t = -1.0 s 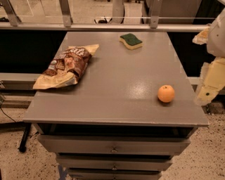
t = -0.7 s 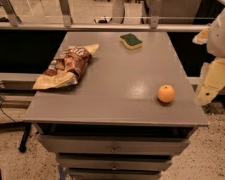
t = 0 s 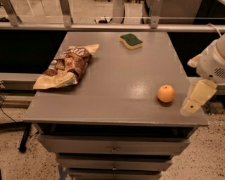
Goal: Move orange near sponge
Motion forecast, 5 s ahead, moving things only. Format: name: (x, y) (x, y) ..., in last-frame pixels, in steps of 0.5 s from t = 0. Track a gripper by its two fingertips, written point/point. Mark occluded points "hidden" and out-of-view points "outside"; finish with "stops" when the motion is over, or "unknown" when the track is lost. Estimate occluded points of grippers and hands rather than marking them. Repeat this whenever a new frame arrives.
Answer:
orange: (166, 94) (166, 94) (166, 94) (167, 92) (169, 86) (182, 69) (181, 66) (178, 61) (175, 51) (168, 43) (156, 40)
robot gripper: (184, 113)/(189, 63) (175, 116)/(183, 72) (167, 110)/(173, 82) (164, 102)/(165, 88) (166, 95)/(168, 82) (179, 78)/(181, 65) (178, 75)/(180, 61) (175, 70)/(177, 57) (172, 59)/(173, 48) (165, 50)/(166, 40) (153, 46)/(155, 37)

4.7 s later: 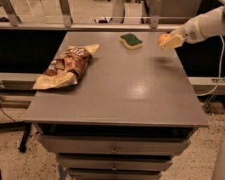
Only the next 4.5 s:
orange: (165, 40) (152, 40) (144, 41) (143, 42) (143, 43) (144, 43) (145, 43) (144, 43) stops
robot gripper: (161, 47)/(163, 38) (148, 46)/(150, 37) (141, 47)/(142, 39) (140, 48)/(142, 40) (140, 49)/(142, 41) (141, 49)/(143, 40) (140, 50)/(145, 38) (139, 53)/(148, 37) (148, 53)/(161, 35) (157, 52)/(174, 33)

